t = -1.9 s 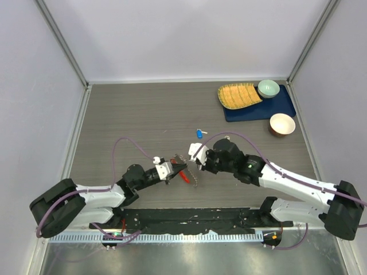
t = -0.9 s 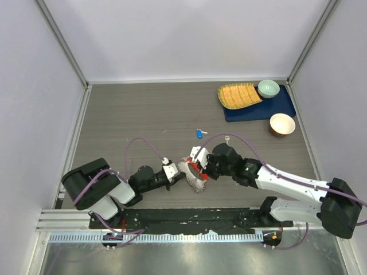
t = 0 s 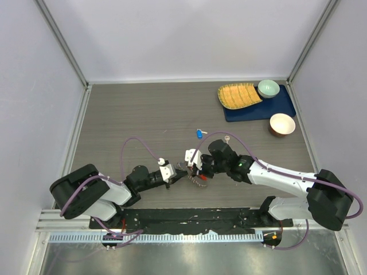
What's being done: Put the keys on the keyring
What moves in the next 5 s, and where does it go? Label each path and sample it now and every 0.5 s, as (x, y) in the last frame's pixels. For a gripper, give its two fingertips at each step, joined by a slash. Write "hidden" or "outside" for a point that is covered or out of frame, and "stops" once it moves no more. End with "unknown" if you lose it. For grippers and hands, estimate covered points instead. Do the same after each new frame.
red-handled metal keyring holder: (192, 175) (192, 175) (192, 175) (192, 175) (192, 175) (192, 175) (192, 177) (192, 179) (192, 179) (183, 171) (179, 166)
robot's left gripper: (188, 172)/(188, 172) (188, 173)/(188, 173) (188, 174)/(188, 174) (188, 173)/(188, 173) (188, 173)/(188, 173) (188, 174)/(188, 174) (189, 176)/(189, 176) (190, 179)/(190, 179) (189, 177)/(189, 177) (183, 167)/(183, 167) (177, 161)/(177, 161)
robot's right gripper: (193, 170)/(193, 170) (194, 171)/(194, 171) (193, 171)/(193, 171) (193, 172)/(193, 172) (193, 172)/(193, 172) (193, 173)/(193, 173) (192, 176)/(192, 176) (191, 177)/(191, 177) (194, 171)/(194, 171) (215, 157)/(215, 157) (213, 157)/(213, 157)

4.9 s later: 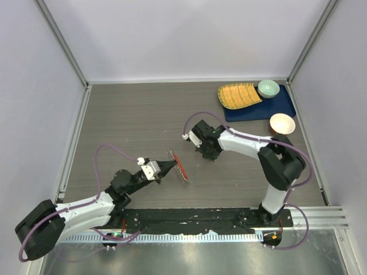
red-handled metal keyring holder: (179, 166) (179, 167) (179, 167) (179, 168) (182, 172) (183, 174) (182, 173) (184, 174) (185, 174) (187, 171) (191, 174)
robot's left gripper: (177, 161)/(177, 161) (177, 162)/(177, 162) (177, 163)/(177, 163) (178, 163)/(178, 163) (182, 169)/(182, 169) (182, 168)/(182, 168) (183, 167)/(183, 167) (183, 167)/(183, 167) (181, 163)/(184, 169) stops
robot's right gripper: (214, 157)/(214, 157) (211, 151)/(211, 151) (213, 152)/(214, 152) (208, 145)/(213, 140) (192, 162)/(193, 156) (187, 165)/(187, 160) (185, 169)/(185, 165) (184, 168)/(184, 165) (187, 166)/(187, 166) (189, 163)/(189, 163) (191, 165)/(191, 165)

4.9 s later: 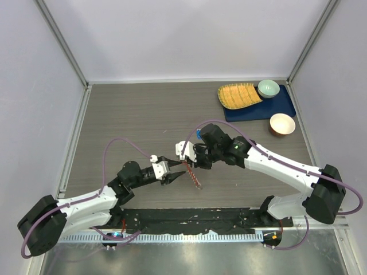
red-handled metal keyring holder: (192, 174) (189, 175) (187, 176) (188, 176) (189, 176) (188, 175) (184, 173) (180, 171) stops
robot's left gripper: (182, 163)/(185, 171) (186, 165)/(187, 169) (188, 166)/(188, 169) (189, 167)/(190, 168) (189, 168)/(189, 168) (184, 169)/(184, 169) (178, 164)/(178, 164) stops
robot's right gripper: (191, 165)/(191, 165) (191, 166)/(191, 166) (190, 167)/(190, 167) (191, 168)/(191, 168) (191, 168)/(191, 168) (191, 166)/(192, 155) (197, 144)/(210, 133) (197, 144)/(210, 135) (197, 127)/(201, 121) (198, 133)/(201, 129) (198, 131)/(199, 128)

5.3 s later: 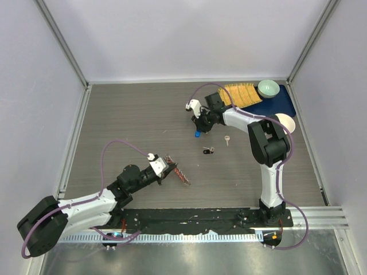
red-handled metal keyring holder: (178, 170) (178, 170) (181, 173) (183, 178) (183, 180) (183, 183) stops
robot's left gripper: (176, 165)/(176, 165) (176, 164)/(176, 164) (180, 169)/(180, 169) (181, 171)/(181, 171) (182, 174)/(182, 174) (182, 176)/(182, 176) stops
robot's right gripper: (197, 131)/(199, 128) (198, 131)/(198, 131) (186, 152)/(186, 152) (190, 164)/(190, 164) (188, 168)/(188, 168) (188, 172)/(188, 172) (189, 175)/(189, 175) stops

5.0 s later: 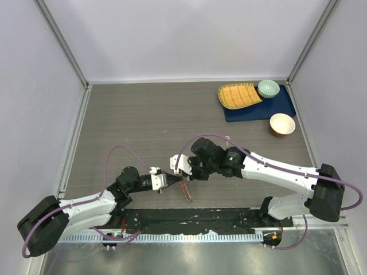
red-handled metal keyring holder: (185, 186) (185, 186) (184, 187) (183, 187) (183, 184) (182, 180) (181, 178) stops
key with blue tag: hidden hidden hidden hidden hidden hidden (219, 157) (225, 162) (225, 158) hidden (225, 158)
robot's left gripper: (183, 178)/(183, 178) (183, 178)/(183, 178) (183, 179)/(183, 179) (183, 178)/(183, 178) (183, 176)/(183, 176) (181, 173)/(181, 173) (181, 172)/(181, 172) (181, 172)/(181, 172) (181, 171)/(181, 171) stops
robot's right gripper: (189, 176)/(189, 176) (188, 177)/(188, 177) (188, 179)/(188, 179) (186, 182)/(186, 182) (189, 175)/(189, 175) (214, 151)/(214, 151) (224, 154)/(224, 154) (229, 158)/(229, 158) (219, 153)/(226, 150) (190, 166)/(194, 156) (184, 168)/(186, 160)

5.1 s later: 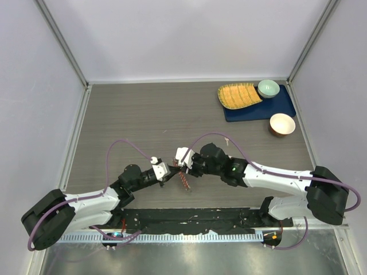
red-handled metal keyring holder: (182, 175) (182, 175) (182, 175) (181, 173) (181, 173) (181, 174) (181, 174) (181, 174) hidden hidden (178, 166)
robot's left gripper: (181, 168)/(181, 169) (181, 169)/(182, 169) (181, 170)/(181, 170) (180, 168)/(181, 168) (180, 168)/(180, 168) (181, 168)/(181, 169) (181, 169)/(181, 169) (182, 164)/(182, 165) (180, 159)/(180, 159) (177, 159)/(177, 159) (167, 147)/(168, 147)
robot's right gripper: (183, 168)/(184, 161) (182, 169)/(184, 163) (178, 168)/(178, 166) (183, 168)/(184, 162) (183, 168)/(184, 163) (182, 169)/(183, 165) (182, 168)/(182, 168) (182, 162)/(182, 162) (183, 157)/(183, 157) (188, 159)/(188, 157) (203, 143)/(220, 135)

